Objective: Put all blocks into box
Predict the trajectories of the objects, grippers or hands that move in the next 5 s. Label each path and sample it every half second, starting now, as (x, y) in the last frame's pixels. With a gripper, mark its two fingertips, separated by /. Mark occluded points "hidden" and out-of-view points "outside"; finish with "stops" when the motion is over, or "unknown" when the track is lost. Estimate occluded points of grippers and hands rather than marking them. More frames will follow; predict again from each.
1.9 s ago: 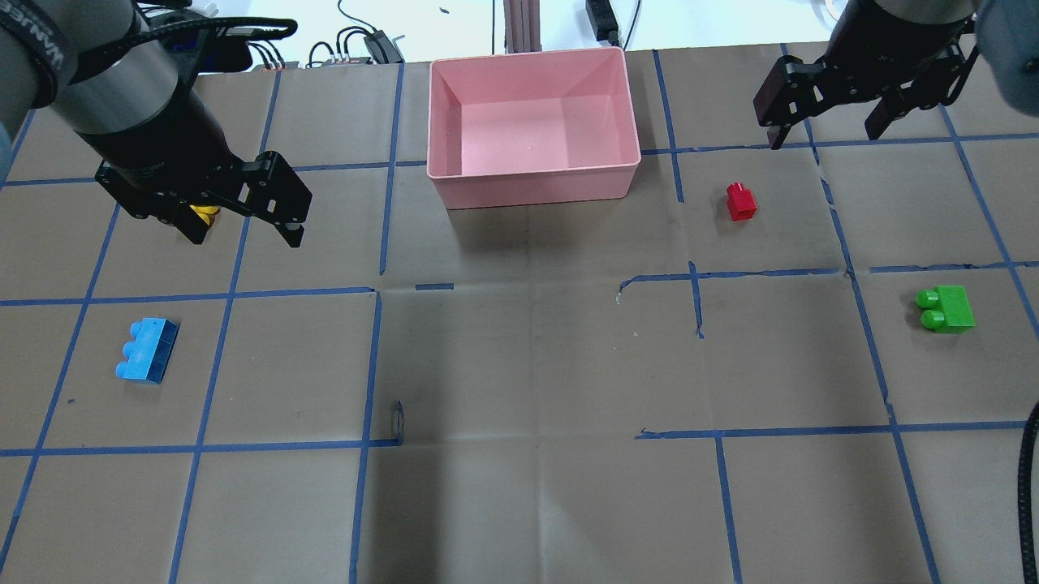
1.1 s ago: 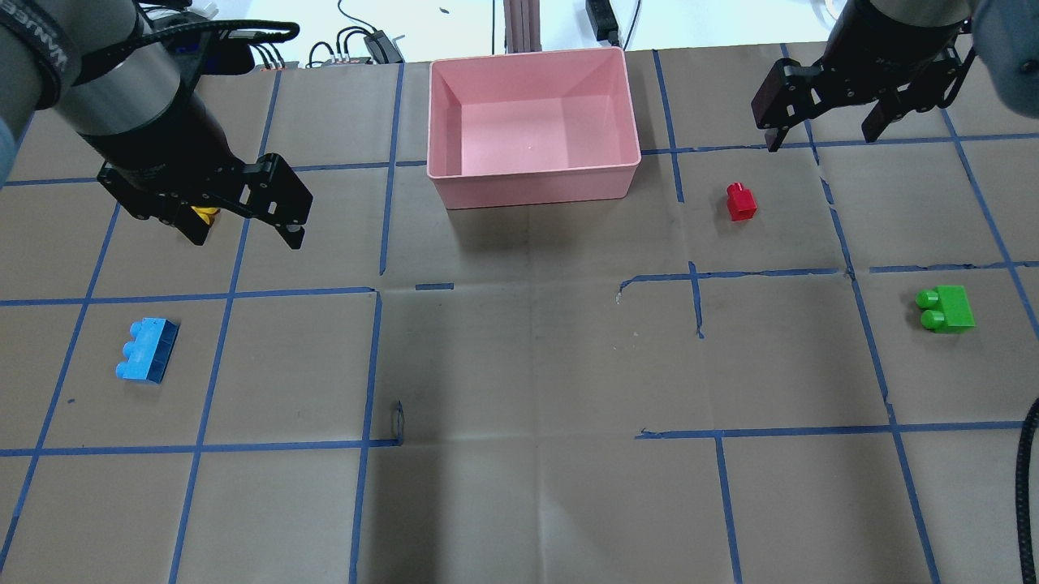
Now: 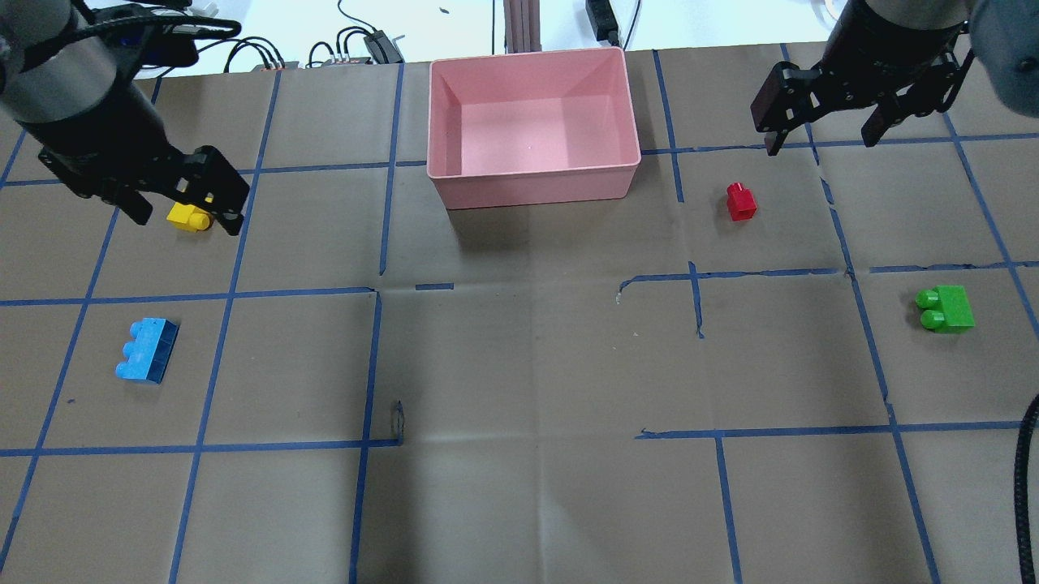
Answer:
blue block: (148, 350) (148, 350) (148, 350) (148, 350) (148, 350) (148, 350) (148, 353) (149, 355) (143, 345) (131, 328) (156, 272)
robot's left gripper: (153, 220)/(237, 228) (28, 232)/(107, 240) (15, 265)/(84, 267) (79, 296)/(139, 297) (105, 310)/(160, 310) (125, 329)/(178, 327) (131, 339)/(183, 337) (130, 342)/(176, 339) (136, 342)/(171, 340) (129, 334)/(165, 332) (87, 268)/(126, 268)
robot's right gripper: (771, 149)/(860, 142) (779, 150)/(867, 142) (866, 168)/(948, 151) (926, 181)/(1005, 177) (972, 209)/outside (954, 248)/(1029, 251) (923, 284)/(987, 291) (916, 297)/(978, 304) (912, 306)/(971, 312) (916, 317)/(971, 324) (927, 322)/(957, 326)

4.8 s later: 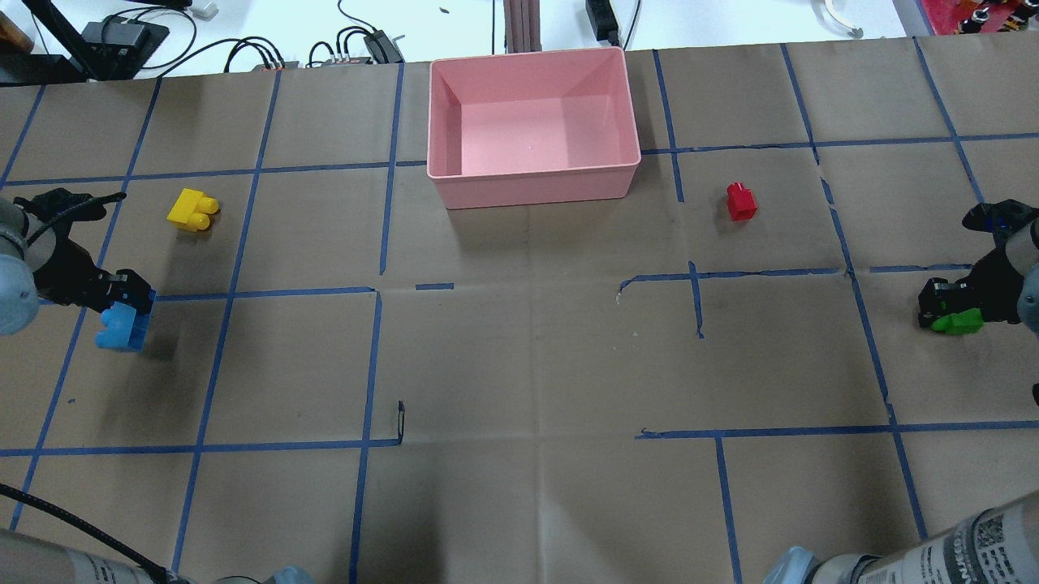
blue block: (125, 320) (191, 218) (256, 117) (353, 72) (450, 92) (475, 131) (482, 157) stops
green block: (955, 313) (971, 292) (987, 271) (994, 203) (939, 112) (845, 70) (744, 41) (625, 33) (543, 70) (545, 132) (545, 165)
robot's left gripper: (111, 307)/(148, 306) (75, 212)/(117, 212) (196, 87)/(241, 88) (350, 53)/(392, 52) (430, 87)/(468, 83) (458, 102)/(507, 91) (386, 67)/(445, 56) (226, 57)/(285, 57) (104, 111)/(156, 120) (98, 161)/(142, 175) (129, 174)/(173, 188)
robot's right gripper: (921, 322)/(960, 327) (949, 312)/(959, 313) (967, 295)/(977, 297) (985, 225)/(996, 226) (920, 128)/(930, 128) (807, 87)/(814, 87) (733, 53)/(740, 52) (606, 54)/(612, 52) (524, 87)/(530, 84) (500, 102)/(525, 90) (496, 105)/(534, 86)

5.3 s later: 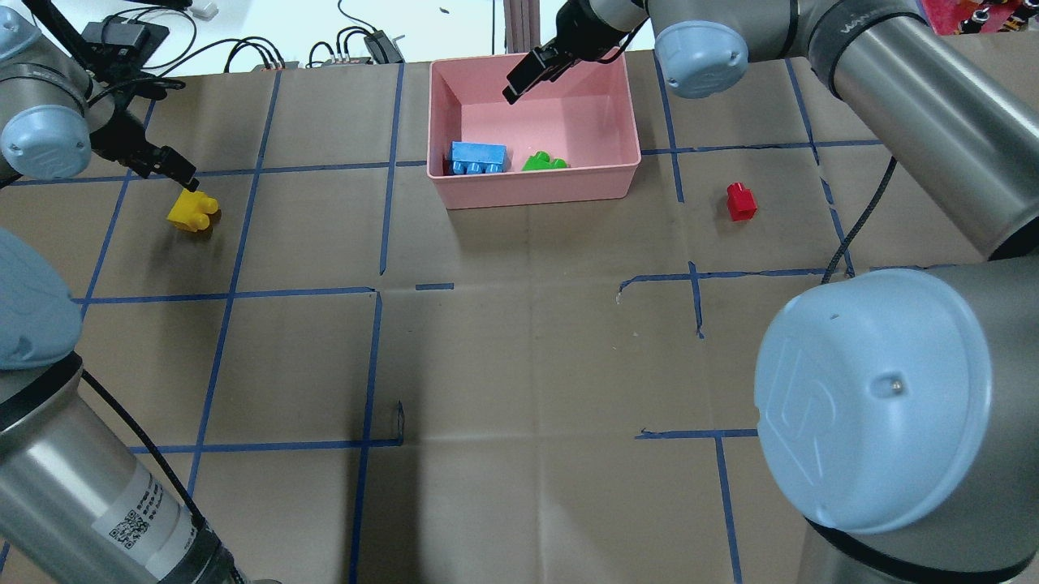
yellow block: (193, 211) (193, 211) (193, 211) (189, 206) (194, 164) (268, 95) (401, 70) (475, 105) (487, 134) (484, 126) (482, 118)
red block: (740, 201) (740, 201) (740, 201) (740, 201) (740, 201) (740, 201) (741, 202) (746, 198) (736, 172) (670, 110) (607, 56)
robot's left gripper: (149, 174)/(193, 186) (168, 186)/(211, 196) (179, 206)/(219, 215) (182, 210)/(214, 217) (170, 171)/(200, 178) (248, 90)/(285, 94) (405, 73)/(442, 63) (462, 107)/(496, 95) (456, 94)/(509, 75) (337, 62)/(398, 51) (267, 113)/(336, 109)
robot's right gripper: (514, 95)/(553, 76) (642, 67)/(690, 47) (742, 123)/(798, 109) (734, 173)/(788, 160) (725, 202)/(779, 194) (720, 210)/(773, 203) (720, 213)/(768, 206) (733, 216)/(752, 213) (745, 185)/(765, 181) (723, 109)/(744, 107) (590, 71)/(608, 68)

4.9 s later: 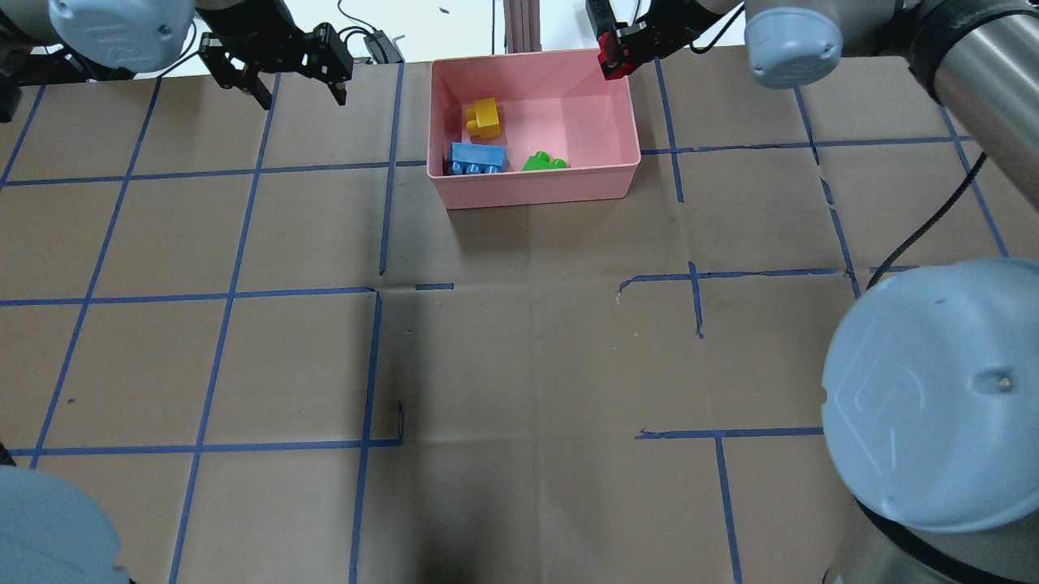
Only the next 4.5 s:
red block: (612, 55) (565, 65) (529, 88) (529, 141) (534, 137) stops
robot's left gripper: (273, 105)/(341, 100) (239, 153)/(314, 149) (238, 163)/(316, 163) (254, 166)/(333, 169) (247, 166)/(326, 168) stops
robot's right gripper: (606, 71)/(624, 69) (527, 80)/(543, 75) (521, 93)/(550, 85) (533, 121)/(578, 114) (642, 148)/(698, 144) (704, 152)/(775, 143) (711, 230)/(791, 229) (720, 254)/(802, 254) (733, 252)/(817, 251) (731, 245)/(815, 244)

